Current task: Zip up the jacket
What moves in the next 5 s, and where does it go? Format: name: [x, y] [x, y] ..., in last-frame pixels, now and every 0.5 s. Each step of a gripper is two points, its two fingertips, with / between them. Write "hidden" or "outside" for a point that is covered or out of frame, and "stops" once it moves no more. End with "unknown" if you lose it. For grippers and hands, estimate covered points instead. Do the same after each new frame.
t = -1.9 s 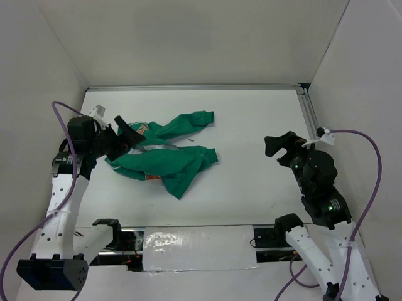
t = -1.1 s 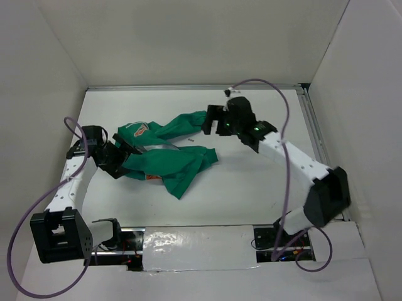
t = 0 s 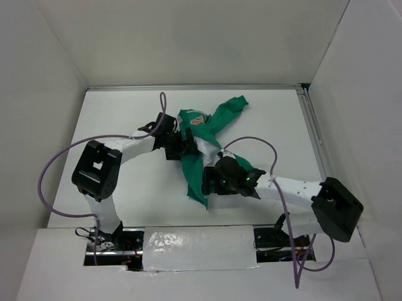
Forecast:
green jacket with orange G: [210, 150] [216, 152] [216, 152] [217, 150] [227, 138] [218, 161] [211, 166] [209, 164] [201, 153] [197, 146] [196, 146]
robot's left gripper: [182, 158]/[197, 153] [161, 155]/[176, 146] [173, 146]/[181, 140] [185, 124]/[185, 124] [170, 104]/[170, 104] [178, 115]/[187, 112] [173, 128]/[189, 122] [201, 179]/[215, 179] [180, 159]/[180, 159] [170, 146]/[183, 142] [165, 154]/[178, 149]
robot's right gripper: [201, 190]/[219, 190] [216, 132]/[236, 135] [203, 127]/[215, 128] [232, 115]/[232, 115] [282, 118]/[282, 118] [231, 120]/[237, 122] [231, 138]/[251, 144] [249, 161]/[266, 171] [252, 161]/[268, 172] [249, 164]/[264, 173] [248, 163]/[256, 168]

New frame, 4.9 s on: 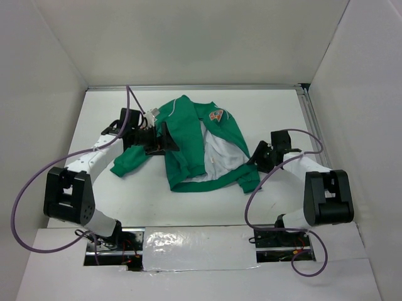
green jacket with orange G: [197, 146] [191, 147] [185, 148] [183, 150] [187, 150] [194, 151] [199, 157] [199, 157] [199, 156] [204, 152] [210, 149]
robot's left gripper: [166, 153]/[179, 149] [166, 153]/[178, 149] [160, 158]/[174, 151] [157, 160]/[171, 152] [170, 170]/[185, 164] [166, 163]/[166, 163] [140, 165]/[145, 160] [154, 158]/[170, 149] [166, 163]/[182, 157] [178, 173]/[192, 168] [180, 166]/[194, 163]
robot's right gripper: [247, 163]/[256, 169] [251, 156]/[251, 156] [215, 163]/[215, 163] [200, 179]/[219, 171] [214, 189]/[220, 188] [269, 163]/[269, 163] [294, 156]/[296, 158] [240, 152]/[260, 160] [236, 164]/[243, 168] [255, 141]/[255, 141] [232, 151]/[248, 154]

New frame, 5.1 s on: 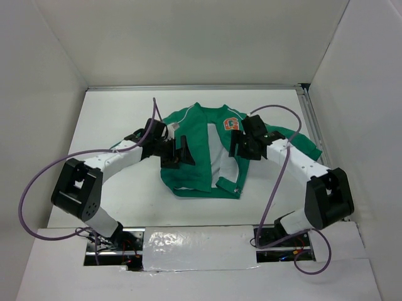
robot's left gripper: [180, 167]/[194, 163] [179, 175]/[194, 171] [179, 176]/[194, 171] [175, 172]/[190, 166] [176, 173]/[190, 168] [176, 173]/[190, 168] [176, 173]/[190, 168] [177, 174]/[191, 169] [178, 175]/[193, 171] [181, 179]/[197, 179] [188, 182]/[206, 183]
robot's right gripper: [230, 155]/[246, 158] [238, 170]/[238, 170] [232, 159]/[232, 159] [207, 176]/[220, 175] [208, 184]/[220, 185] [212, 188]/[223, 190] [213, 188]/[221, 189] [213, 188]/[221, 190] [213, 188]/[213, 188] [214, 180]/[214, 180] [221, 180]/[221, 180]

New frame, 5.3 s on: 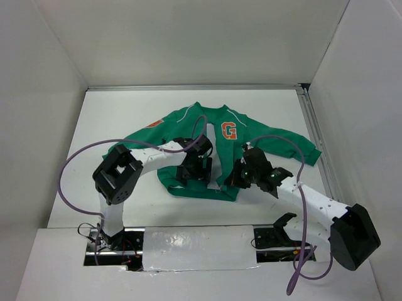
green jacket with orange G: [210, 149] [210, 149] [210, 149] [209, 149] [209, 150] [210, 154] [211, 157] stops
robot's left gripper: [187, 184]/[206, 185] [187, 184]/[200, 184] [193, 179]/[195, 179] [185, 171]/[189, 171] [188, 176]/[188, 176] [202, 171]/[202, 171] [206, 167]/[207, 167] [211, 163]/[212, 163] [210, 188]/[212, 189] [206, 194]/[213, 195] [209, 190]/[209, 190]
robot's right gripper: [225, 183]/[225, 183] [227, 182]/[227, 182] [232, 187]/[232, 187] [235, 183]/[235, 183] [234, 182]/[234, 182] [220, 176]/[220, 176] [215, 173]/[215, 173] stops

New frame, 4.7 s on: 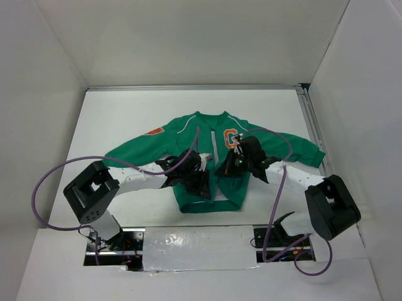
robot's left gripper: [207, 197]/[211, 197] [207, 175]/[207, 175] [212, 157]/[212, 157] [215, 158]/[215, 158] [216, 162]/[216, 162] [216, 162]/[216, 162] [216, 164]/[216, 164] [216, 166]/[216, 166] [217, 168]/[220, 171] [218, 170]/[218, 170] [216, 170]/[216, 170]
robot's right gripper: [216, 174]/[216, 174] [221, 172]/[221, 172] [223, 167]/[223, 167] [225, 166]/[225, 166] [226, 165]/[226, 165] stops

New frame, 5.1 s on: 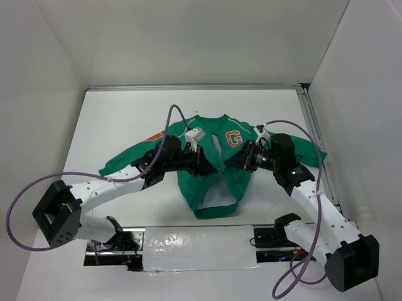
robot's right gripper: [225, 162]/[226, 163] [220, 173]/[231, 172] [214, 171]/[225, 170] [213, 169]/[218, 168] [215, 169]/[218, 169] [221, 166]/[221, 166] [219, 175]/[219, 175] [213, 178]/[219, 177] [212, 172]/[217, 171] [211, 174]/[215, 173] [209, 178]/[222, 174]

